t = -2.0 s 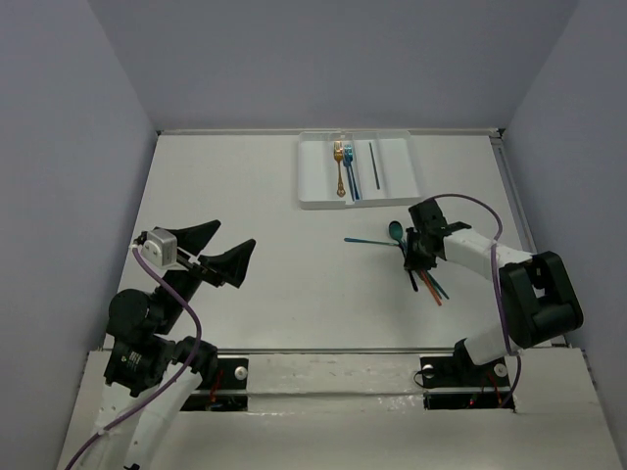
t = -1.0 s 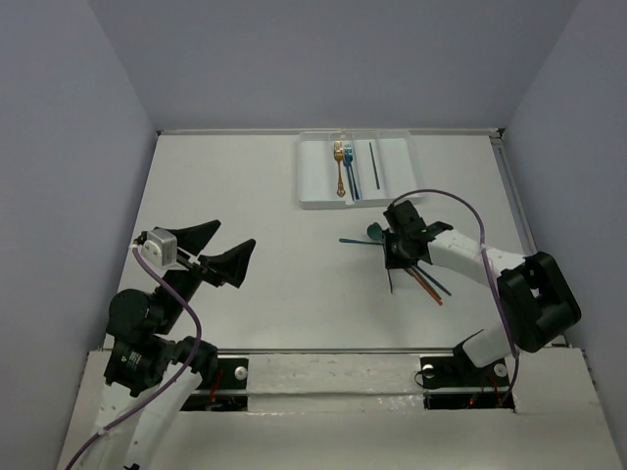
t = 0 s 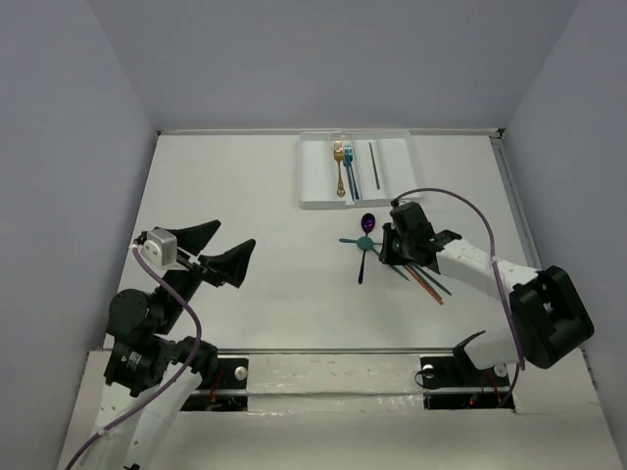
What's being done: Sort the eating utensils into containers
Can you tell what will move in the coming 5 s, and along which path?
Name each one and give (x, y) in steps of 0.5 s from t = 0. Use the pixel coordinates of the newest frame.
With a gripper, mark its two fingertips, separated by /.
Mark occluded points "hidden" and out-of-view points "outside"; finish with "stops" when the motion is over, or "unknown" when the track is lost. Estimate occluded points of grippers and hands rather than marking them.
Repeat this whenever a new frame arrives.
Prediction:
teal spoon: (383, 258) (383, 258) (379, 258) (381, 225) (388, 192) (402, 169) (398, 174) stops
purple spoon: (365, 248) (365, 248) (364, 247) (364, 247) (364, 247) (364, 247) (364, 247) (364, 247) (364, 247) (363, 246) (372, 231)
right gripper: (380, 260)/(387, 263) (376, 256)/(383, 256) (377, 257)/(382, 257) (380, 229)/(385, 231) (387, 199)/(392, 201) (397, 167)/(405, 169) (389, 164)/(408, 165) (367, 209)/(387, 212) (346, 258)/(365, 261) (350, 258)/(362, 261) (365, 243)/(371, 246)

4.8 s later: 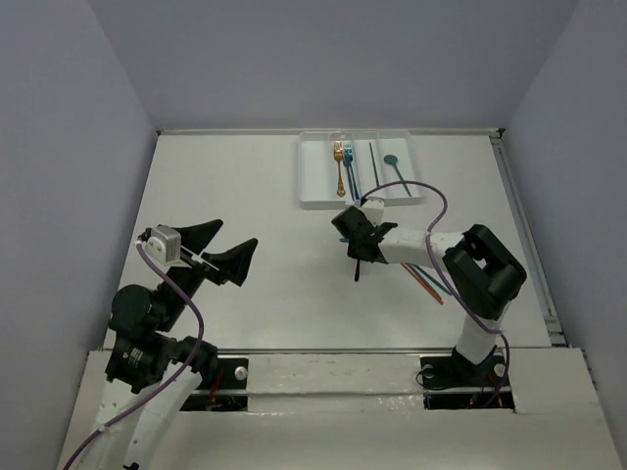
purple spoon: (362, 246) (388, 207) (397, 179) (397, 163) (400, 167) (404, 167) stops
orange chopstick: (417, 279) (417, 279) (417, 279) (417, 279) (417, 279) (417, 279) (417, 279) (414, 280) (400, 283) (376, 267) (367, 207)
right gripper: (354, 258)/(361, 260) (381, 222)/(387, 225) (394, 190)/(399, 193) (395, 169)/(406, 171) (397, 214)/(413, 220) (411, 256)/(427, 262) (412, 271)/(426, 275) (407, 278)/(417, 280) (394, 280)/(401, 281) (373, 264)/(379, 265) (365, 206)/(370, 207)

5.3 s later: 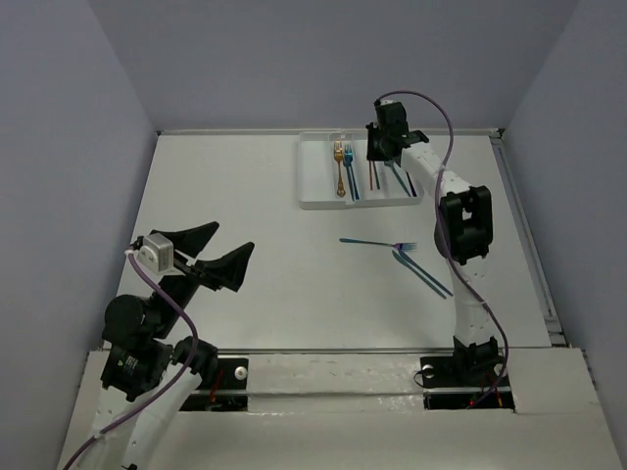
teal knife: (419, 274) (419, 274) (419, 274) (419, 274) (419, 274) (419, 274) (418, 275) (406, 280) (387, 282) (353, 242) (319, 180)
right gripper: (367, 159)/(372, 161) (368, 164)/(383, 166) (397, 211)/(412, 216) (410, 262)/(426, 268) (411, 266)/(430, 272) (412, 268)/(426, 272) (409, 273)/(418, 275) (401, 279)/(408, 280) (384, 283)/(390, 284) (351, 244)/(357, 246) (317, 184)/(322, 186)

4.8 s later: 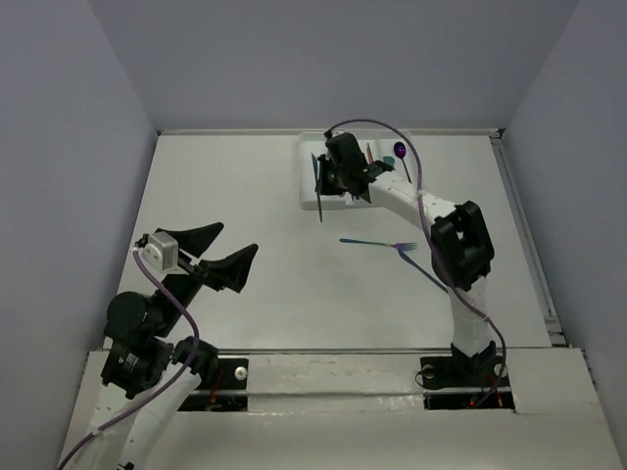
teal knife: (317, 187) (320, 170) (317, 173) stops
dark blue knife: (425, 272) (425, 272) (425, 272) (425, 272) (425, 272) (424, 275) (410, 286) (407, 293) (407, 293) (406, 290) (406, 281)
right gripper: (316, 192)/(321, 194) (318, 172)/(323, 175) (321, 166)/(338, 169) (393, 239)/(413, 244) (405, 262)/(429, 264) (403, 270)/(427, 270) (402, 283)/(410, 284) (371, 293)/(379, 293) (377, 282)/(406, 285) (376, 289)/(401, 294) (361, 272)/(383, 278)

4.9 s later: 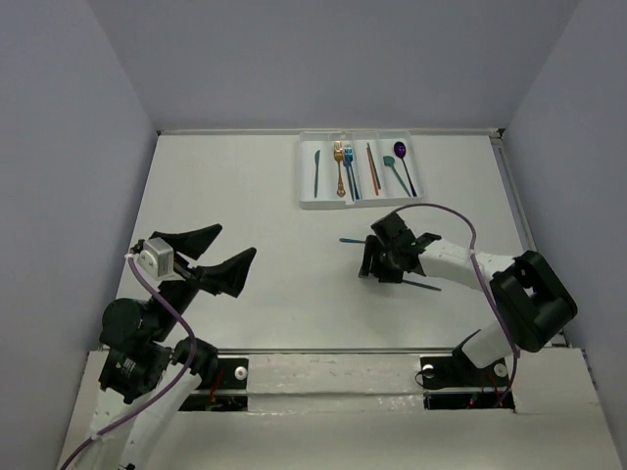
dark blue knife: (406, 281) (406, 280) (406, 280) (406, 280) (402, 285) (378, 285) (339, 250) (319, 193) (314, 165) (306, 167) (302, 171)
right gripper: (360, 276)/(381, 282) (365, 257)/(390, 260) (388, 268)/(411, 266) (393, 281)/(413, 276) (396, 284)/(405, 281) (374, 283)/(379, 282) (337, 249)/(342, 250) (318, 192)/(323, 194) (313, 164)/(318, 167) (312, 164)/(325, 166) (338, 200)/(355, 204)

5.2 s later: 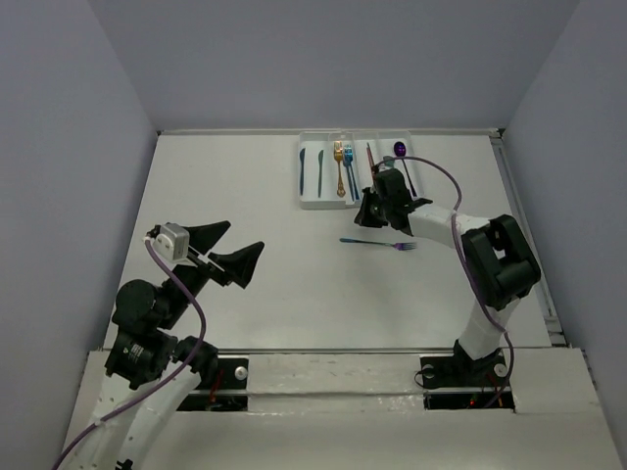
iridescent fork: (378, 244) (378, 244) (383, 252) (390, 258) (390, 258) (393, 256) (392, 242) (342, 168) (344, 157) (342, 172) (342, 172)
right gripper: (355, 222)/(370, 227) (342, 235)/(355, 239) (349, 260)/(357, 262) (376, 273)/(382, 275) (378, 267)/(394, 270) (383, 259)/(393, 262) (390, 247)/(394, 250) (343, 175)/(347, 177) (342, 159)/(348, 161) (331, 164)/(347, 165) (374, 145)/(404, 168)

